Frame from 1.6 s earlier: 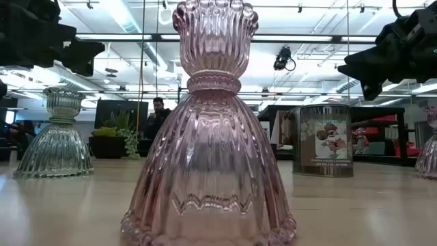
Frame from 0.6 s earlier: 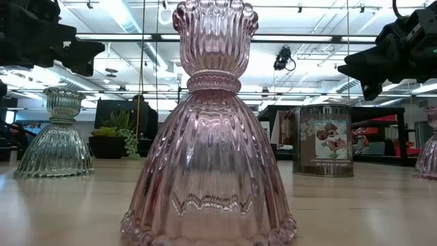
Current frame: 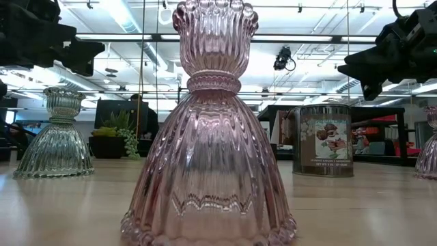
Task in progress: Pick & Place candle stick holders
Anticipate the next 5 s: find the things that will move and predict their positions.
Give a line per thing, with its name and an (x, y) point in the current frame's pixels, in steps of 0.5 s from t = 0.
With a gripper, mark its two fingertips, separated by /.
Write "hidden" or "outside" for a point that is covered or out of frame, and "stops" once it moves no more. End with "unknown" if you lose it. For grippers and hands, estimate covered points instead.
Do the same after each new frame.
pink glass candlestick holder: (434, 145) (434, 145) (434, 145) (434, 145) (434, 145) (434, 145) (434, 145) (434, 145) (434, 145) (434, 145) (420, 133)
robot's left gripper: (102, 48)/(76, 34) (107, 50)/(86, 37) (111, 52)/(94, 40) (112, 51)/(96, 37) stops
robot's right gripper: (342, 63)/(338, 70) (343, 35)/(339, 43) (362, 1)/(353, 13) outside outside outside outside outside (432, 132)/outside outside (425, 132)/(428, 135)

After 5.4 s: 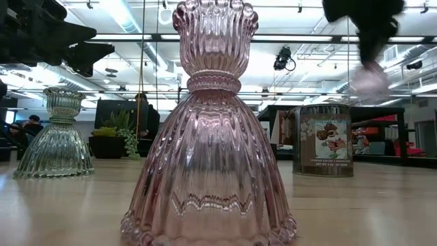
pink glass candlestick holder: (369, 82) (351, 74) (333, 67) (338, 85) (337, 98) (338, 101) stops
robot's left gripper: (112, 49)/(96, 35) (112, 49)/(96, 35) (112, 49)/(96, 35) (112, 49)/(96, 35) (114, 52)/(100, 38) (114, 52)/(100, 39) (114, 52)/(100, 39) (114, 53)/(100, 39) (114, 52)/(100, 39) (114, 52)/(100, 39) (117, 52)/(108, 41)
robot's right gripper: (359, 60)/(363, 66) (321, 40)/(328, 44) (327, 65)/(336, 66) (331, 82)/(340, 82) (328, 95)/(337, 95) (332, 97)/(340, 97) (332, 98)/(343, 98) (334, 98)/(343, 98) (329, 93)/(341, 92) (327, 92)/(338, 92) (293, 53)/(301, 62)

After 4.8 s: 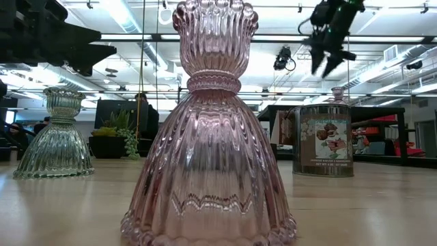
labeled glass candle jar: (323, 140) (323, 140) (323, 140) (323, 140) (323, 140) (324, 140) (324, 140) (325, 140) (322, 87) (323, 34) (348, 37)
robot's left gripper: (115, 50)/(102, 37) (118, 55)/(109, 42) (111, 60)/(94, 44) (91, 73)/(68, 57) (100, 54)/(80, 36) (112, 54)/(98, 39) (112, 54)/(98, 39) (112, 54)/(98, 39) (112, 54)/(98, 40) (112, 55)/(98, 40) (111, 57)/(96, 43)
robot's right gripper: (310, 74)/(320, 77) (276, 12)/(279, 29) outside/(292, 2) outside/(312, 14) (327, 66)/(334, 74) (332, 115)/(343, 119) (328, 117)/(338, 123) (331, 123)/(332, 123) (323, 90)/(323, 90) (321, 16)/(321, 16) (360, 29)/(360, 29)

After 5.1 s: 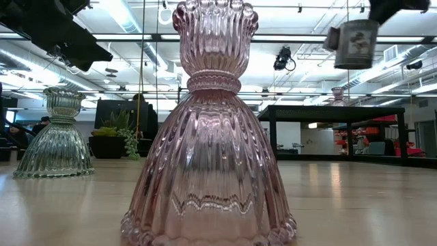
labeled glass candle jar: (356, 44) (374, 70) (365, 76) (361, 85) (360, 90) stops
robot's left gripper: (111, 57)/(97, 43) (112, 57)/(98, 43) (111, 58)/(97, 45) (111, 59)/(97, 46) (110, 61)/(96, 47) (110, 61)/(96, 47) (110, 61)/(96, 47) (110, 61)/(96, 47) (111, 61)/(97, 48) (110, 60)/(96, 47) (77, 77)/(52, 56)
robot's right gripper: (368, 35)/(368, 35) (384, 57)/(384, 57) (376, 64)/(376, 64) (369, 74)/(369, 74) (368, 79)/(368, 79) (369, 77)/(369, 77) (367, 78)/(371, 78) (360, 67)/(367, 67) (323, 9)/(324, 13) outside outside

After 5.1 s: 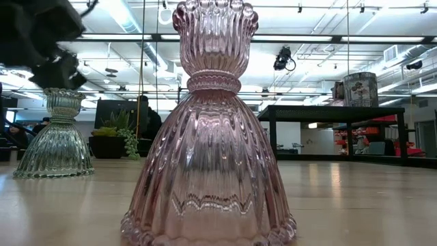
green glass candlestick holder: (56, 135) (56, 135) (84, 120) (112, 106) (128, 98) hidden (293, 72) (292, 79) (289, 83) (285, 76) (283, 69)
robot's left gripper: (63, 92)/(33, 69) (67, 127)/(30, 104) (92, 137)/(56, 122) (107, 132)/(95, 128) (191, 37)/(190, 31) (241, 34)/(242, 29) (290, 58)/(293, 55) (292, 76)/(296, 73) (293, 80)/(297, 77) (291, 77)/(294, 74) (285, 60)/(288, 56)
robot's right gripper: outside outside outside outside outside outside outside outside outside (299, 9)/(301, 10) (293, 26)/(303, 29)

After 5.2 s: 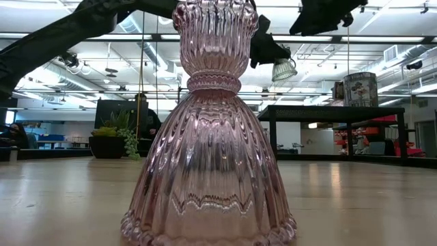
green glass candlestick holder: (283, 66) (285, 64) (283, 60) (283, 59) (284, 58) (297, 61) (309, 68) (313, 77) (312, 85) (310, 93) (309, 97)
robot's left gripper: (286, 59)/(288, 55) (289, 57)/(291, 52) (289, 49)/(291, 45) (289, 49)/(291, 44) (288, 49)/(290, 45) (285, 52)/(289, 45) (271, 55)/(275, 50) stops
robot's right gripper: (289, 33)/(302, 35) (281, 55)/(296, 53) (271, 67)/(286, 65) (270, 66)/(283, 64) (270, 67)/(284, 65) (285, 71)/(298, 67) (304, 80)/(318, 79) (301, 83)/(315, 84) (298, 86)/(311, 88) (295, 98)/(309, 99) (295, 102)/(309, 103)

